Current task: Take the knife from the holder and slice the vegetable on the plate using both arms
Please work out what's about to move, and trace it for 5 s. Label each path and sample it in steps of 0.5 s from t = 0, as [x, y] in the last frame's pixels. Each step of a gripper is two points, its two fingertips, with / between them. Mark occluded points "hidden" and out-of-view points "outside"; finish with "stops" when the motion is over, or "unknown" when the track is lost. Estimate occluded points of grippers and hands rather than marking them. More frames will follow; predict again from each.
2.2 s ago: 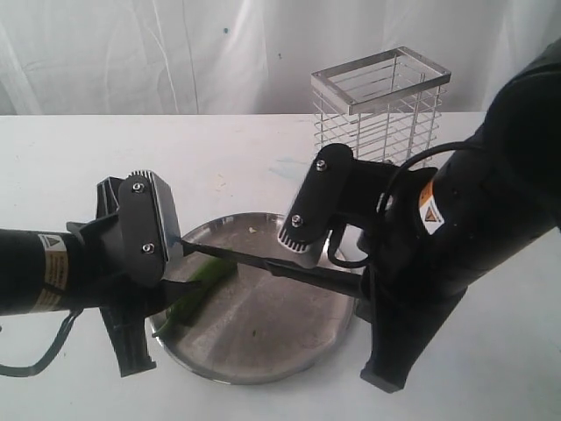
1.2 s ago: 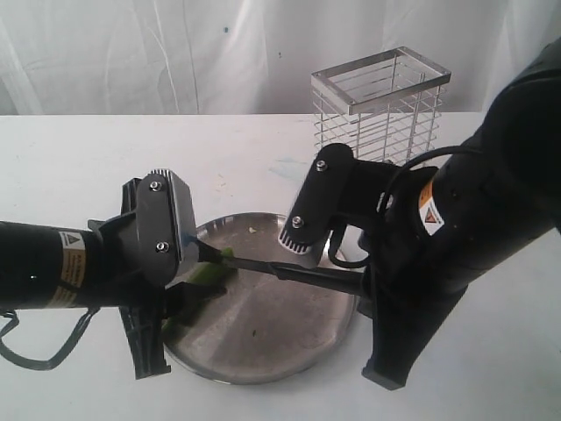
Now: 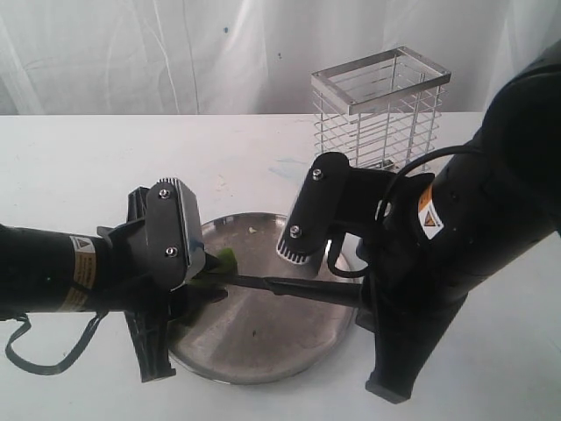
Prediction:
black knife: [303, 288] [305, 290] [298, 265] [289, 234] [283, 227] [281, 235] [280, 238] [280, 240] [279, 243] [278, 247] [277, 250]
robot's left gripper: [221, 265]/[230, 302] [232, 274]/[236, 291] [233, 279]/[236, 295] [215, 268]/[217, 275] [216, 254]/[218, 258] [220, 279]/[222, 284] [220, 280]/[222, 284] [222, 281]/[224, 285] stops
robot's right gripper: [367, 329]/[373, 308] [370, 326]/[375, 305] [370, 326]/[374, 305] [358, 287]/[371, 246] [363, 231]/[371, 189] [342, 235]/[337, 191] [309, 244]/[302, 204] [301, 236]/[297, 217] [311, 250]/[303, 213] [310, 250]/[302, 217] [310, 245]/[303, 221]

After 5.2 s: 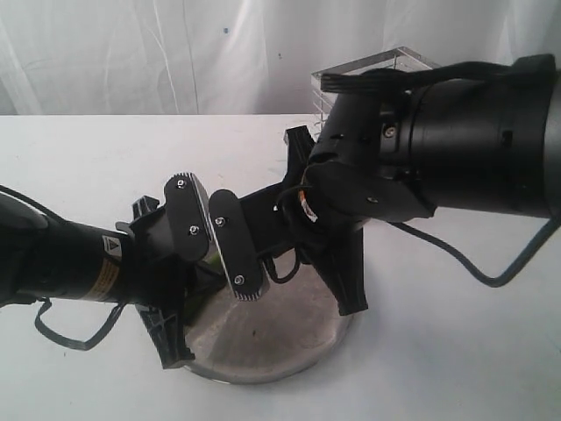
black knife: [277, 251] [288, 242] [340, 270] [304, 276] [287, 277] [282, 276] [280, 278] [277, 273] [275, 271] [276, 276] [279, 282]
robot's left gripper: [225, 284]/[227, 288] [214, 248]/[219, 260] [161, 183]/[191, 212] [137, 176]/[172, 201] [151, 200]/[183, 222] stops
robot's right gripper: [312, 248]/[305, 224] [327, 254]/[326, 237] [360, 301]/[368, 286] [304, 306]/[313, 293] [304, 305]/[313, 293] [300, 304]/[309, 291] [300, 311]/[308, 299] [294, 297]/[302, 285] [293, 297]/[301, 285] [295, 303]/[302, 291] [298, 311]/[306, 299]

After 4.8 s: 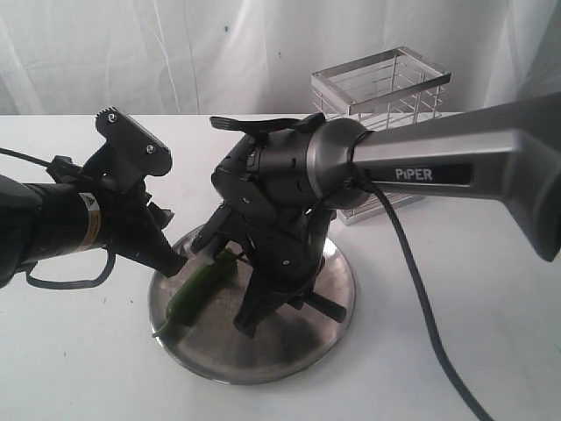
black knife: [276, 279] [284, 287] [287, 291] [280, 288] [280, 283] [285, 281] [281, 286] [280, 286] [280, 286] [281, 286] [287, 288]
long green vegetable: [200, 290] [201, 293] [199, 293] [195, 292] [194, 293] [193, 293] [190, 297] stops
robot's left gripper: [151, 203]/[180, 221] [150, 203]/[179, 221] [153, 204]/[181, 222] [155, 206]/[184, 223] [165, 200]/[193, 215] [169, 200]/[196, 209] [172, 198]/[194, 200] [203, 236]/[222, 237] [189, 251]/[214, 252] [191, 249]/[216, 251] [195, 257]/[221, 259]
robot's right gripper: [294, 307]/[302, 295] [308, 318]/[316, 306] [319, 325]/[327, 313] [305, 325]/[313, 314] [307, 317]/[314, 306] [312, 320]/[320, 308] [309, 325]/[315, 313] stops

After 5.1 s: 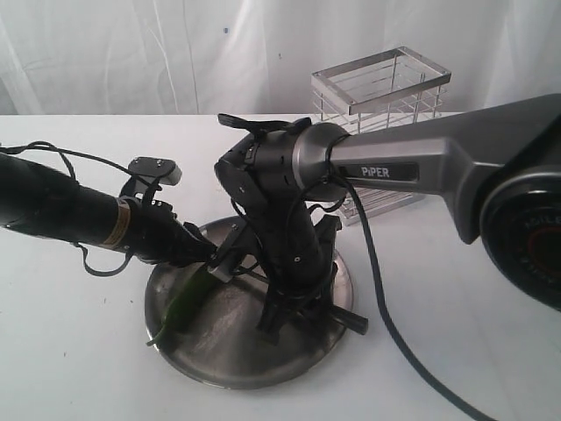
black knife: [288, 289] [285, 279] [284, 274] [283, 268] [281, 261] [279, 254] [286, 259] [295, 274] [284, 290] [276, 282] [273, 271]
long green vegetable: [191, 298] [196, 295] [198, 294] [202, 295] [207, 297] [213, 299] stops
small green vegetable slice: hidden hidden hidden hidden hidden hidden hidden [232, 225] [224, 236] [213, 244] [212, 229]
robot's left gripper: [197, 258]/[223, 261] [203, 262]/[226, 264] [207, 262]/[230, 262] [208, 262]/[233, 259] [195, 247]/[223, 245] [181, 220]/[212, 216] [181, 220]/[212, 216] [187, 222]/[217, 218] [208, 230]/[237, 226] [199, 243]/[230, 243] [198, 214]/[229, 215]
robot's right gripper: [312, 328]/[319, 316] [309, 307]/[315, 295] [309, 310]/[315, 298] [310, 310]/[315, 298] [303, 306]/[308, 294] [302, 293]/[308, 282] [304, 288]/[311, 277] [315, 318]/[324, 309] [292, 333]/[302, 324] [284, 321]/[294, 313] [288, 311]/[298, 304]

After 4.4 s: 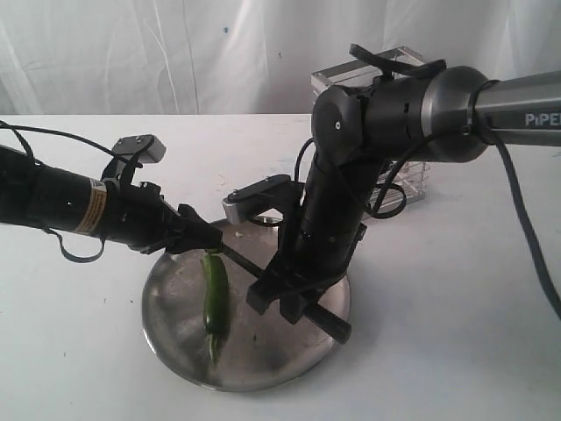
black knife: [277, 284] [274, 273] [271, 262] [266, 262] [284, 266] [288, 256] [280, 238] [285, 226] [327, 244] [364, 265] [358, 286]
long green vegetable: [216, 300] [216, 300] [216, 300] [216, 300] [216, 300] [216, 300] [216, 300] [218, 298] [229, 289] [240, 288] [240, 301]
small green vegetable slice: [213, 246] [212, 232] [211, 218] [206, 224] [212, 248] [212, 248] [212, 248] [212, 248] hidden hidden hidden
robot's left gripper: [200, 242]/[231, 241] [198, 214]/[229, 215] [184, 229]/[217, 231] [181, 228]/[214, 231] [193, 247]/[227, 252] [199, 224]/[230, 227] [186, 263]/[230, 261] [200, 289]/[249, 297] [223, 301]/[248, 314] [234, 297]/[257, 315] [232, 295]/[268, 321]
robot's right gripper: [284, 322]/[294, 314] [288, 312]/[298, 305] [279, 299]/[289, 292] [273, 299]/[283, 292] [292, 304]/[303, 297] [277, 280]/[290, 278] [278, 286]/[290, 282] [276, 263]/[288, 258] [287, 262]/[298, 256] [375, 302]/[386, 293] [372, 333]/[382, 322]

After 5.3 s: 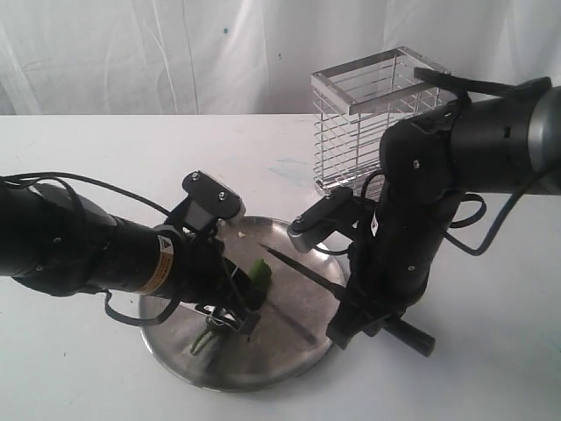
black knife: [345, 296] [326, 286] [315, 285] [304, 285] [302, 285] [302, 285] [302, 285] [303, 286] [302, 284] [302, 289] [303, 289]
robot's left gripper: [236, 277]/[273, 302] [229, 259]/[267, 282] [222, 254]/[262, 275] [216, 251]/[257, 270] [233, 211]/[236, 212] [227, 229]/[230, 229] [253, 239]/[255, 239] [257, 242]/[259, 242] stops
robot's right gripper: [365, 335]/[374, 325] [343, 336]/[351, 325] [323, 323]/[331, 312] [324, 321]/[332, 310] [324, 321]/[332, 310] [324, 321]/[332, 310] [324, 321]/[332, 310] [325, 322]/[333, 312] [324, 320]/[332, 309] [326, 329]/[334, 319] [326, 330]/[334, 319]

